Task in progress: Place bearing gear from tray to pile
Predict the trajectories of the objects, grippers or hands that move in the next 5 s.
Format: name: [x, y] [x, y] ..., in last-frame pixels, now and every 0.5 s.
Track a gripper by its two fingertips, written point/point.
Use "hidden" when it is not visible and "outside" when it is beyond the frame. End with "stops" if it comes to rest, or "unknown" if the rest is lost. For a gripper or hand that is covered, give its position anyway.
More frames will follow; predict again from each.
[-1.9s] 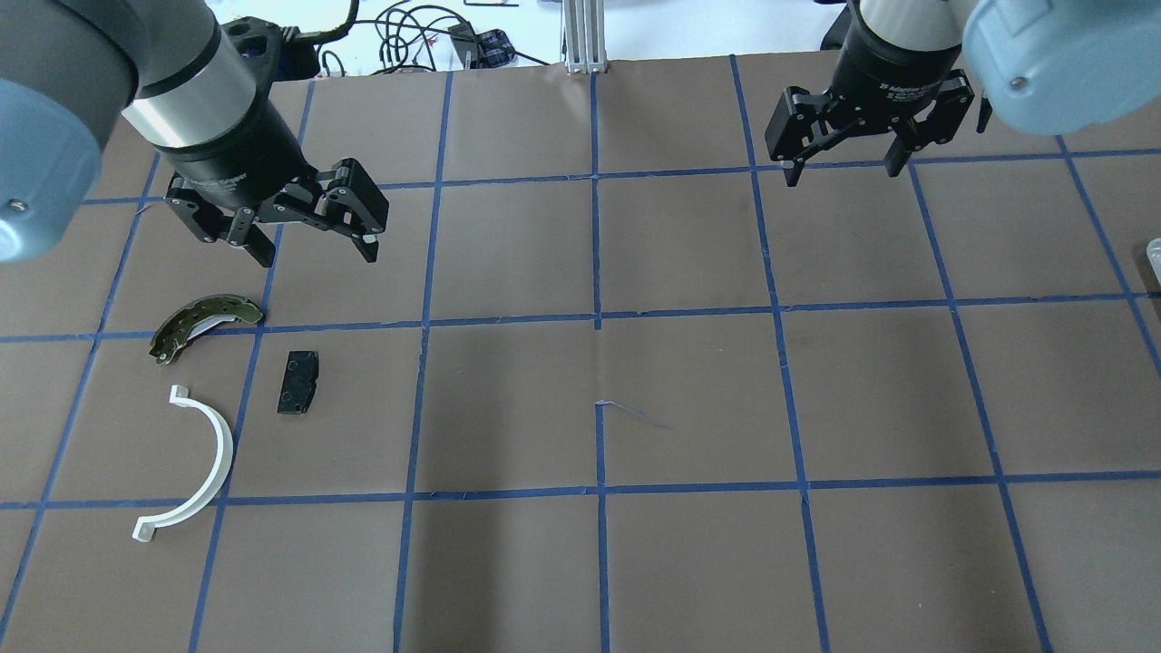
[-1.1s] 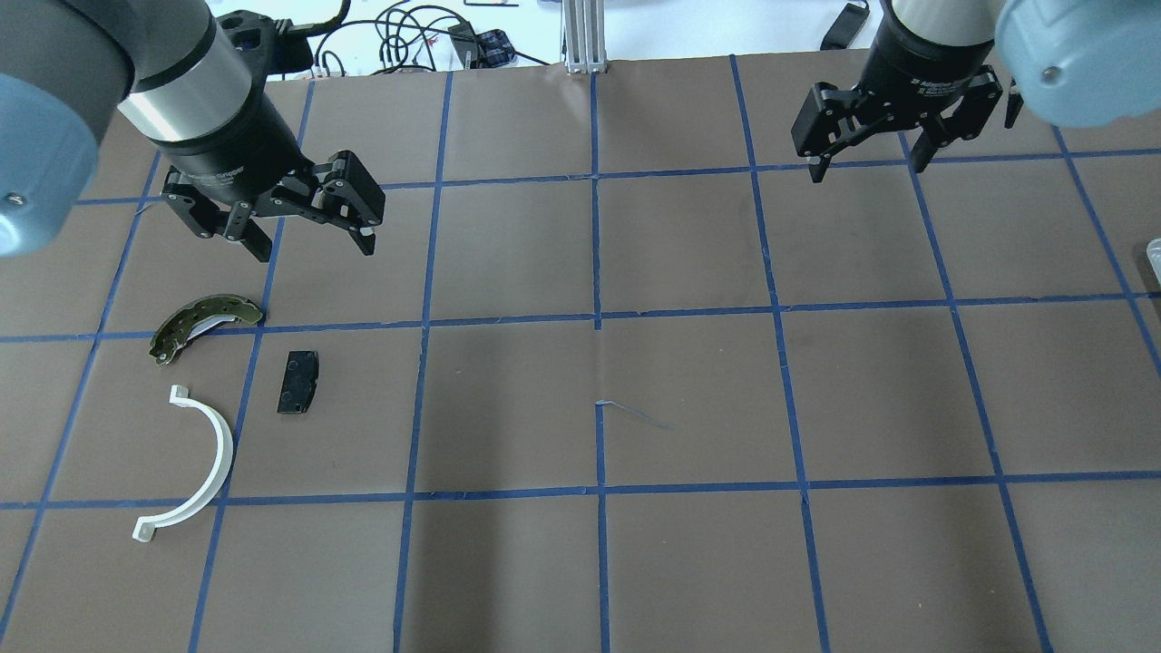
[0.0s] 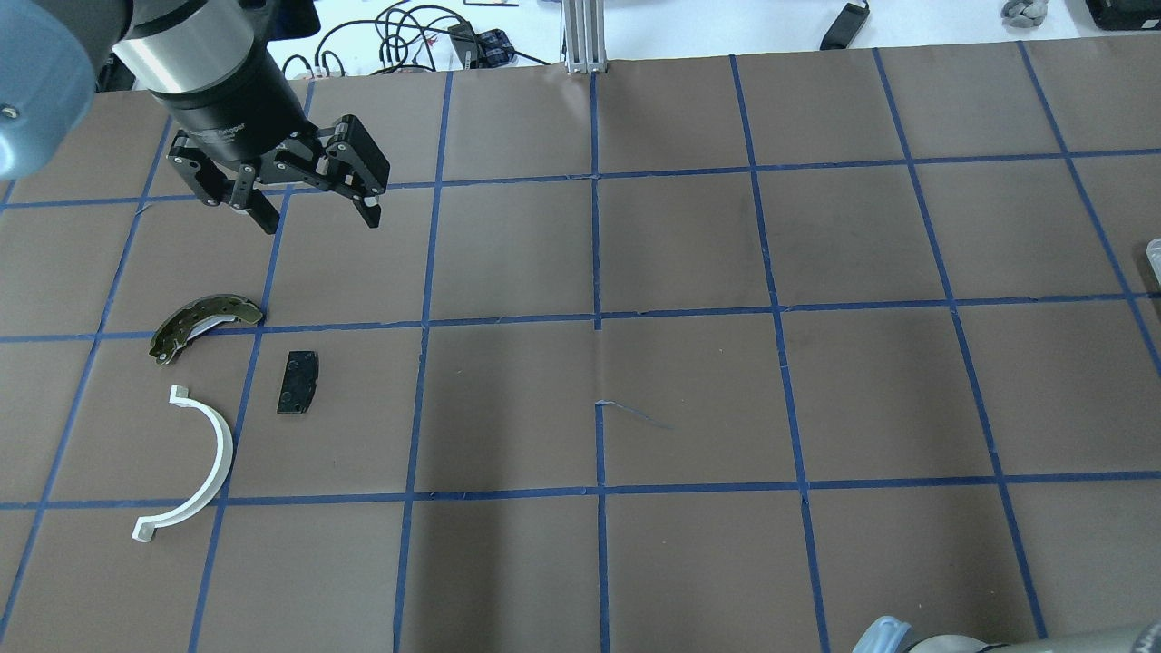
small black bearing gear: hidden hidden hidden hidden hidden hidden hidden hidden hidden [1019, 234] [812, 254]
robot's right gripper: outside outside outside outside outside outside outside outside outside [1011, 224]/[1026, 221] [786, 235]/[801, 236]

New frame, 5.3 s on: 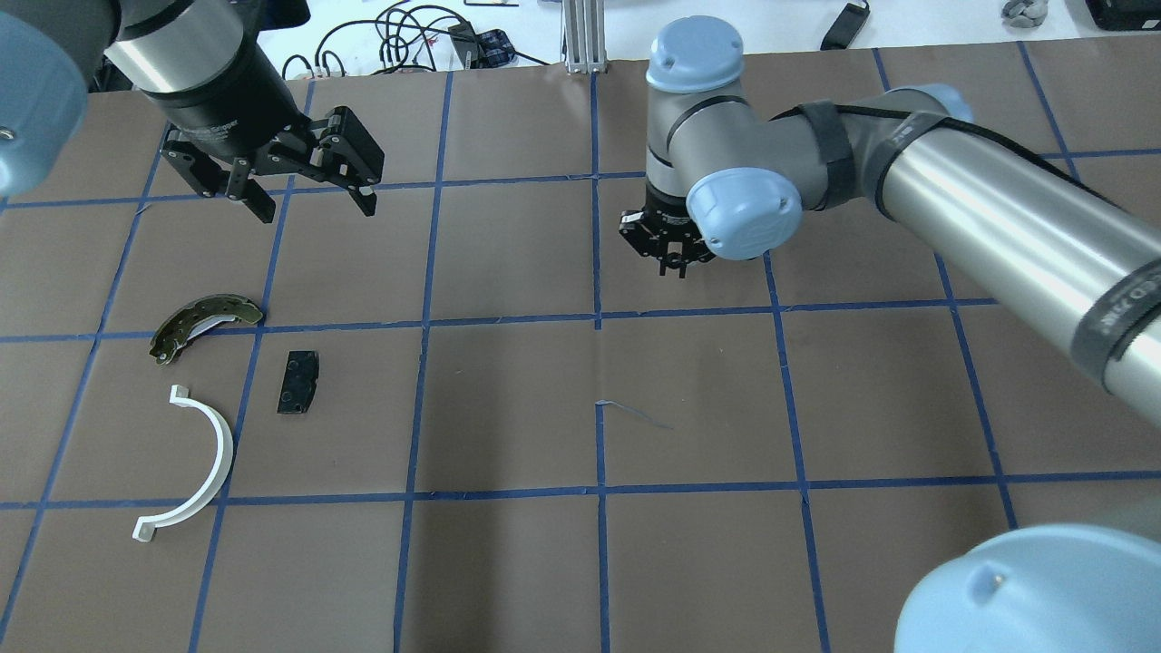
small black bearing gear: [673, 268] [604, 312] [579, 337] [579, 339] [579, 339] [579, 339] [579, 339] [579, 339] [577, 338] [546, 316] [515, 295]
robot's left gripper: [278, 215]/[370, 208] [271, 214]/[364, 207] [252, 213]/[343, 202] [303, 229]/[386, 216] [432, 264]/[504, 256] [514, 306]/[580, 298] [542, 344]/[605, 339] [559, 344]/[606, 341] [569, 340]/[602, 338] [574, 325]/[590, 324] [516, 294]/[532, 293]
robot's right gripper: [670, 269]/[685, 271] [581, 320]/[595, 323] [569, 331]/[599, 337] [632, 276]/[698, 283] [817, 230]/[887, 226] [987, 230]/[1060, 218] [1124, 259]/outside outside outside outside outside

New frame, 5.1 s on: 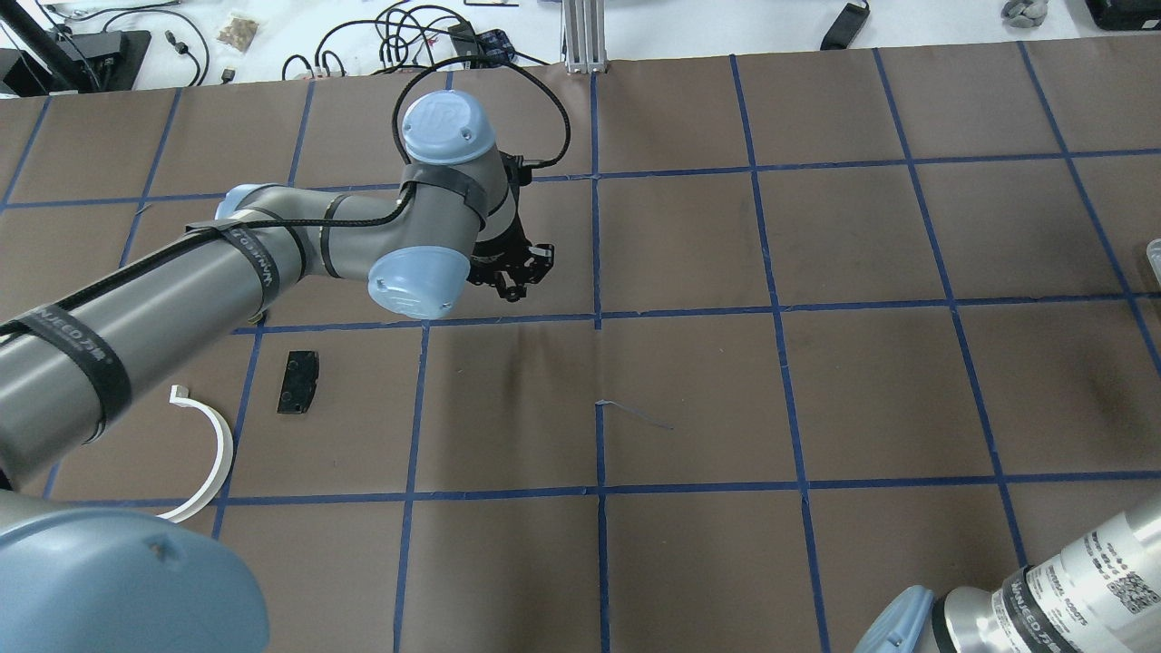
small black bearing gear: [512, 292] [411, 310] [310, 329] [264, 349] [266, 370] stops
small black bearing gear: hidden hidden hidden hidden [1067, 254] [920, 272] [757, 292] [630, 317] [557, 349] [550, 359] [550, 359]
robot's left gripper: [504, 291]/[520, 290] [393, 284]/[409, 283] [281, 307]/[297, 308] [261, 363]/[275, 364] [253, 365]/[276, 366] [229, 328]/[289, 333] [219, 262]/[290, 266] [196, 240]/[279, 241] [225, 235]/[314, 242] [258, 263]/[349, 269] [262, 265]/[353, 271]
robot's right gripper: outside outside outside outside [1073, 256]/[1091, 253] [905, 265]/[924, 265] [729, 286]/[748, 287] [614, 320]/[632, 322] [554, 350]/[571, 352] [533, 353]/[576, 358] [594, 304]/[663, 310]

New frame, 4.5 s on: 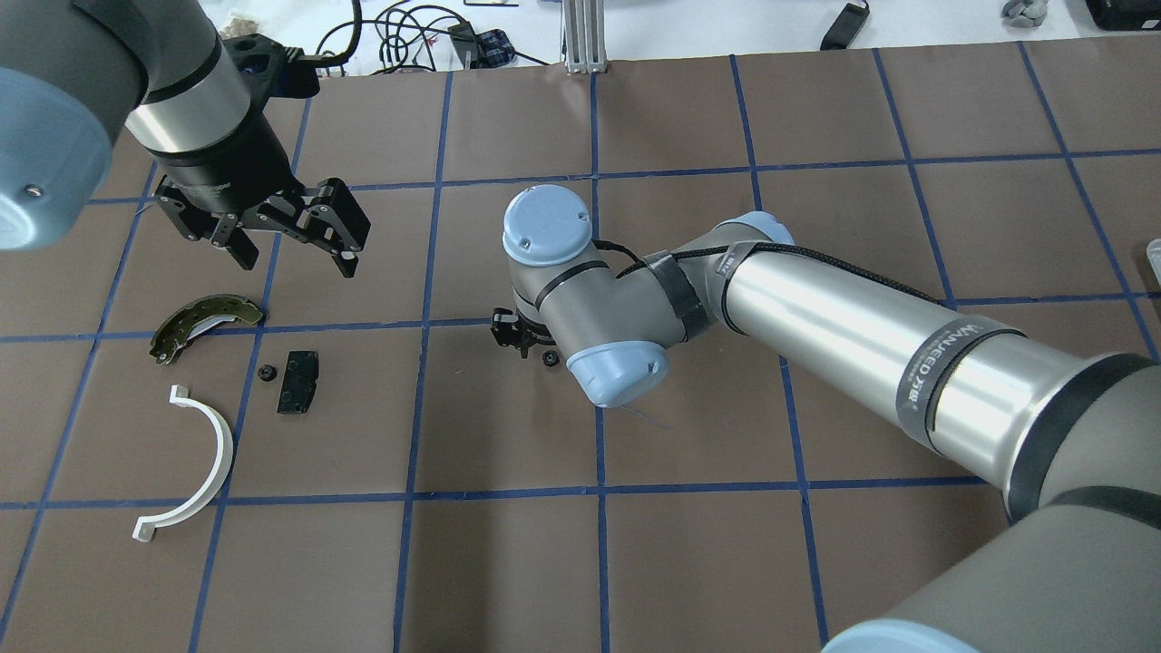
small black bearing gear: [550, 359] [550, 359] [550, 359] [550, 359] [550, 359] [550, 359] [550, 359] [545, 356] [514, 337] [435, 330] [315, 340]
robot's left gripper: [258, 263]/[349, 269] [262, 265]/[354, 271] [286, 263]/[373, 270] [383, 299]/[455, 308] [462, 345]/[528, 350] [505, 359]/[569, 363] [518, 360]/[574, 362] [542, 361]/[562, 361] [531, 339]/[548, 339] [429, 323]/[446, 324] [310, 340]/[327, 344]
robot's right gripper: [533, 352]/[577, 357] [598, 302]/[667, 308] [757, 251]/[837, 248] [818, 242]/[917, 232] [815, 179]/[911, 166] [818, 180]/[915, 165] [821, 172]/[920, 158] [825, 178]/[925, 163] [828, 186]/[929, 172] stops

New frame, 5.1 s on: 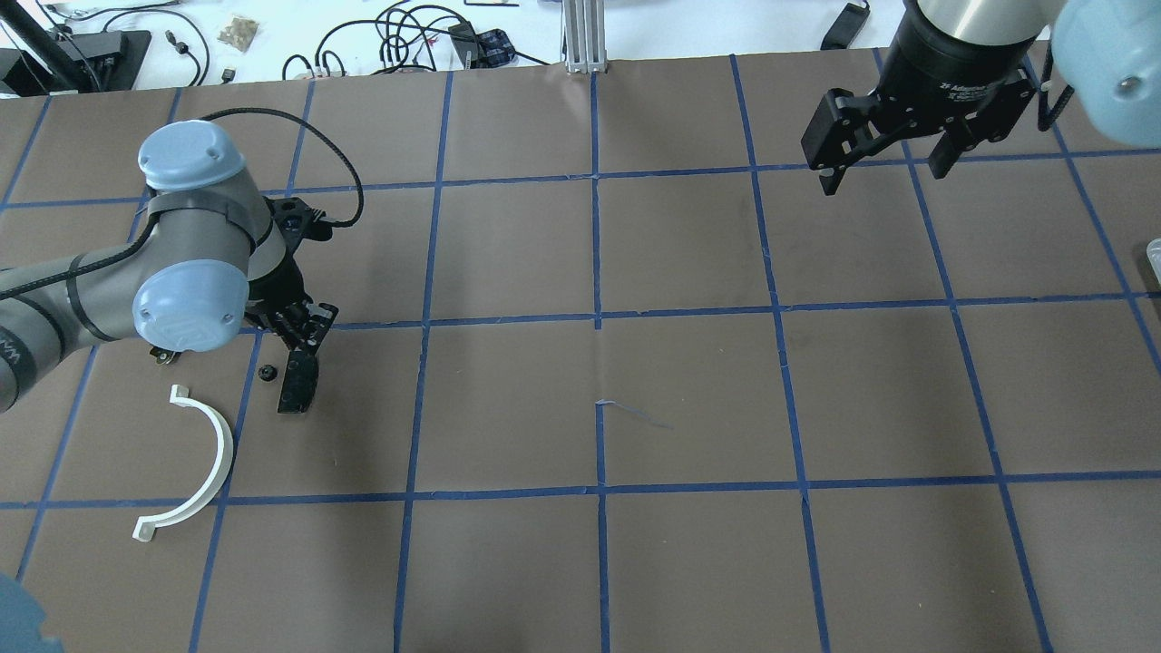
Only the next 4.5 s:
small black bearing gear: [301, 345] [259, 383] [264, 407] stops
robot's left gripper: [299, 345]/[315, 349] [251, 388]/[266, 392] [255, 408]/[270, 412] [241, 396]/[276, 406] [231, 331]/[293, 346] [309, 269]/[386, 274] [344, 221]/[433, 227] [313, 213]/[406, 215] [298, 216]/[389, 218] [297, 220]/[388, 225]
robot's right gripper: [829, 186]/[930, 172] [831, 184]/[932, 169] [831, 184]/[932, 168] [830, 181]/[931, 166] [829, 181]/[930, 166] [830, 183]/[931, 168] [829, 221]/[929, 206] [824, 253]/[921, 239] [822, 247]/[919, 234] [826, 215]/[924, 202]

